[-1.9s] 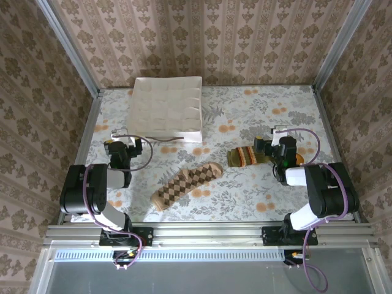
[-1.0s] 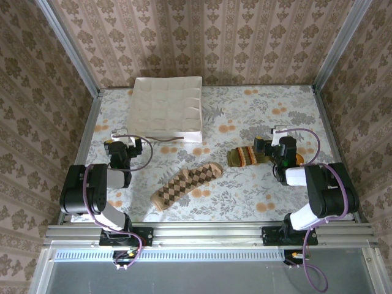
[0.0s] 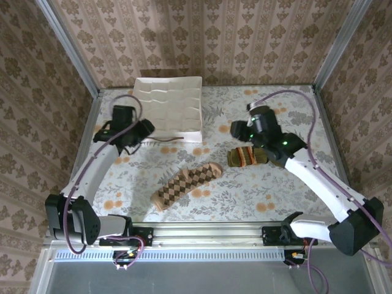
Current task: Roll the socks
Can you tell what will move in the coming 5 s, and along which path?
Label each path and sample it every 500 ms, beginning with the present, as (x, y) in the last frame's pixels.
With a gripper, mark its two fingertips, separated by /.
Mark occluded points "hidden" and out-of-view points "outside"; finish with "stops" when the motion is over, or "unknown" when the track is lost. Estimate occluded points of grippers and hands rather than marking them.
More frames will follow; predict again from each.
brown argyle socks: (186, 184) (186, 184) (184, 175) (187, 174) (191, 172) (194, 170) (195, 168) stops
robot's left gripper: (140, 136)/(149, 128) (163, 187)/(169, 184) (172, 196)/(176, 192) (185, 186)/(189, 182) (156, 180)/(159, 175) (158, 186)/(161, 181) (159, 187)/(162, 181) (167, 193)/(170, 188) (173, 194)/(176, 190) (173, 197)/(179, 190) (178, 193)/(180, 190)
robot's right gripper: (235, 125)/(244, 126) (206, 173)/(212, 172) (199, 161)/(204, 161) (201, 159)/(213, 152) (191, 212)/(195, 196) (184, 206)/(184, 200) (184, 199)/(184, 198) (188, 194)/(188, 194) stops

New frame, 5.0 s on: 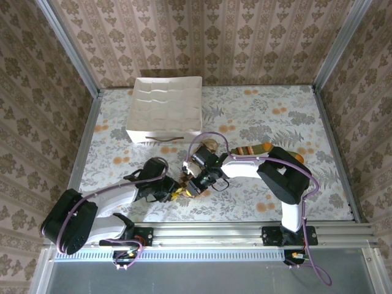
robot's left gripper: (178, 193)/(180, 190) (179, 192)/(179, 192) (180, 192)/(180, 192) (176, 191)/(179, 187) (172, 188)/(178, 179) (181, 188)/(186, 179) (183, 189)/(186, 184) (181, 190)/(181, 190) (180, 192)/(180, 192) (180, 191)/(180, 191) (174, 187)/(180, 178)
robot's right gripper: (189, 192)/(190, 192) (196, 199)/(200, 189) (192, 201)/(191, 190) (189, 191)/(189, 191) (193, 189)/(193, 189) (194, 187)/(194, 187) (194, 187)/(194, 187) (196, 198)/(200, 188) (190, 201)/(191, 190) (189, 192)/(189, 192) (191, 191)/(191, 191)

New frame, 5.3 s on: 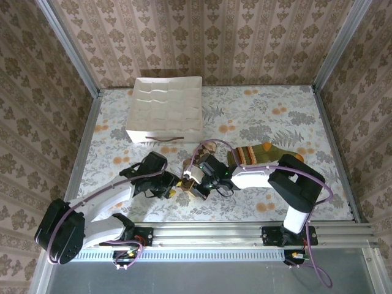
brown argyle socks: (197, 167) (197, 166) (197, 166) (199, 165) (200, 165) (199, 165) (199, 164) (199, 164) (198, 166) (195, 171) (194, 175)
robot's left gripper: (175, 191)/(179, 184) (178, 193)/(182, 187) (181, 192)/(185, 186) (185, 188)/(187, 185) (185, 188)/(187, 185) (184, 188)/(187, 184) (172, 189)/(178, 176) (179, 188)/(185, 176) (183, 187)/(187, 178) (180, 192)/(180, 192) (177, 197)/(177, 197)
robot's right gripper: (191, 191)/(191, 190) (191, 189)/(191, 189) (191, 189)/(191, 189) (199, 193)/(203, 187) (195, 198)/(196, 186) (192, 187)/(192, 186) (191, 186)/(191, 185) (191, 185)/(191, 184) (190, 187)/(190, 186) (195, 199)/(198, 191) (187, 205)/(188, 194)

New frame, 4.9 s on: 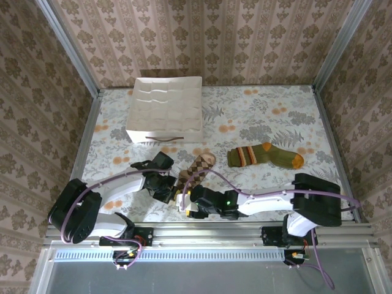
robot's left gripper: (177, 197)/(177, 197) (177, 197)/(177, 197) (174, 197)/(178, 189) (171, 193)/(176, 180) (173, 191)/(177, 183) (178, 191)/(179, 187) (180, 194)/(180, 193) (181, 194)/(182, 193) (177, 194)/(181, 189) (168, 189)/(175, 176) (179, 186)/(182, 179)
robot's right gripper: (188, 208)/(189, 196) (185, 200)/(186, 194) (186, 192)/(186, 192) (186, 189)/(186, 189) (186, 189)/(187, 189) (187, 189)/(187, 189) (195, 192)/(199, 184) (187, 200)/(190, 189) (186, 192)/(186, 192) (189, 187)/(190, 187) (191, 186)/(191, 186)

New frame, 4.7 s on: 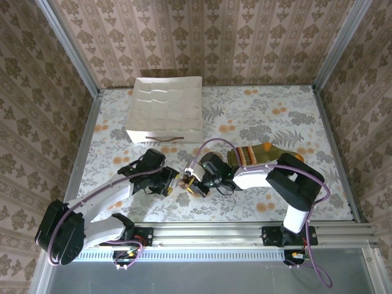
brown argyle socks: (200, 173) (200, 173) (200, 174) (200, 175) (201, 175) (202, 175) (202, 175) (203, 176) (202, 178) (199, 182) (198, 184)
robot's left gripper: (172, 188)/(177, 177) (181, 186)/(184, 180) (186, 183)/(186, 183) (182, 191)/(182, 190) (182, 191)/(182, 190) (171, 192)/(179, 180) (176, 188)/(181, 181) (182, 188)/(188, 181) (189, 183)/(189, 183) (178, 193)/(179, 193) (179, 193)/(179, 193)
robot's right gripper: (190, 187)/(190, 187) (192, 186)/(192, 185) (193, 185)/(193, 185) (192, 202)/(195, 191) (189, 197)/(191, 190) (192, 192)/(192, 192) (195, 189)/(195, 189) (196, 187)/(196, 187) (197, 185)/(197, 185) (193, 201)/(197, 191) (186, 203)/(189, 193)

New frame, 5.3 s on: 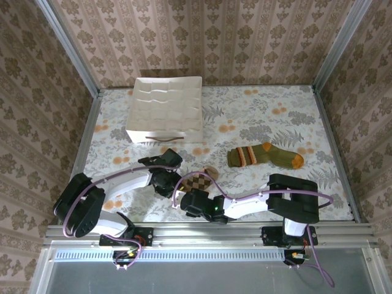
brown argyle socks: (197, 184) (201, 181) (202, 183) (203, 184) (193, 187) (183, 191) (181, 192) stops
robot's left gripper: (177, 193)/(179, 190) (169, 191)/(177, 181) (179, 191)/(185, 184) (186, 189)/(190, 185) (162, 190)/(163, 190) (162, 197)/(163, 196) (163, 197)/(163, 196) (162, 199)/(163, 198) (163, 199)/(163, 198) (158, 198)/(167, 185) (160, 199)/(166, 192)
robot's right gripper: (188, 196)/(188, 196) (192, 196)/(193, 196) (194, 196)/(194, 195) (196, 194)/(196, 194) (186, 194)/(189, 187) (178, 205)/(181, 194) (168, 204)/(172, 195) (172, 203)/(176, 196) (170, 202)/(173, 198) (176, 200)/(177, 200) (181, 201)/(181, 200)

